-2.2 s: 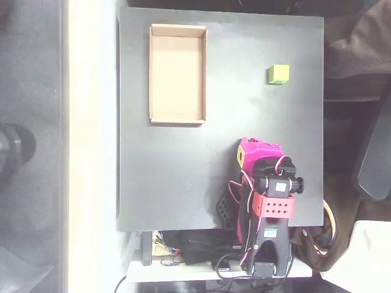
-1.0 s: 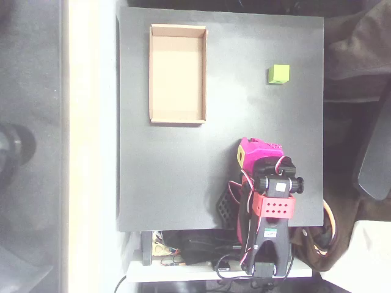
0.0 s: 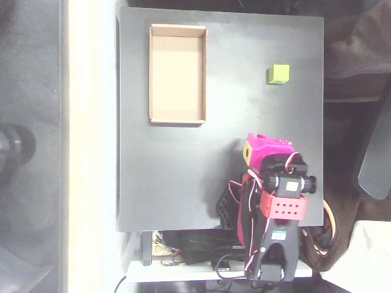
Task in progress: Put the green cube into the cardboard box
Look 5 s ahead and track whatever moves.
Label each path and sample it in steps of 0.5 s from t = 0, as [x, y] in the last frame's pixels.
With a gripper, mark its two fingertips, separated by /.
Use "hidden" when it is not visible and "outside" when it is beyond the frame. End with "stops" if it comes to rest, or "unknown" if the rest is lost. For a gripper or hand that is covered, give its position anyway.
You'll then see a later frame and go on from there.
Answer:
green cube: [279, 74] [279, 74] [279, 74] [279, 74] [279, 74] [279, 74] [278, 74] [277, 74] [276, 74] [271, 74] [287, 54]
gripper: [252, 136]/[254, 136] [271, 90]/[274, 91] [293, 67]/[295, 68] [291, 63]/[309, 69] [280, 68]/[304, 76] [276, 64]/[298, 72] [263, 69]/[286, 74] [262, 74]/[284, 80] [263, 74]/[285, 80] [264, 74]/[276, 77] [268, 69]/[279, 72]

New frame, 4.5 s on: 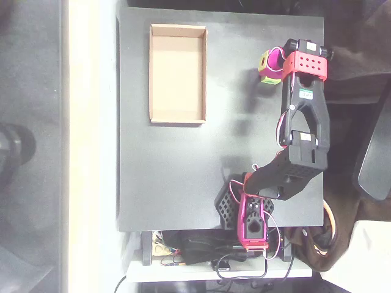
green cube: [271, 74] [287, 54] [302, 33] [260, 30] [203, 42] hidden hidden hidden hidden hidden hidden
gripper: [264, 74]/[276, 77] [268, 69]/[279, 72] [293, 32]/[308, 36] [256, 23]/[274, 23] [183, 46]/[199, 39] [175, 67]/[188, 61] [176, 77]/[187, 72] [175, 76]/[186, 71] [175, 77]/[193, 69] [171, 63]/[192, 54] [190, 24]/[220, 14]

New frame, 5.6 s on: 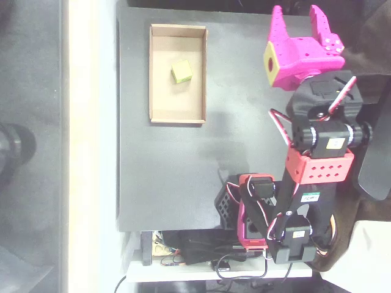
gripper: [282, 5]/[307, 6] [275, 50]/[278, 50] [256, 100]/[258, 100] [247, 113]/[248, 113] [243, 126]/[243, 126] [241, 141]/[241, 141] stops

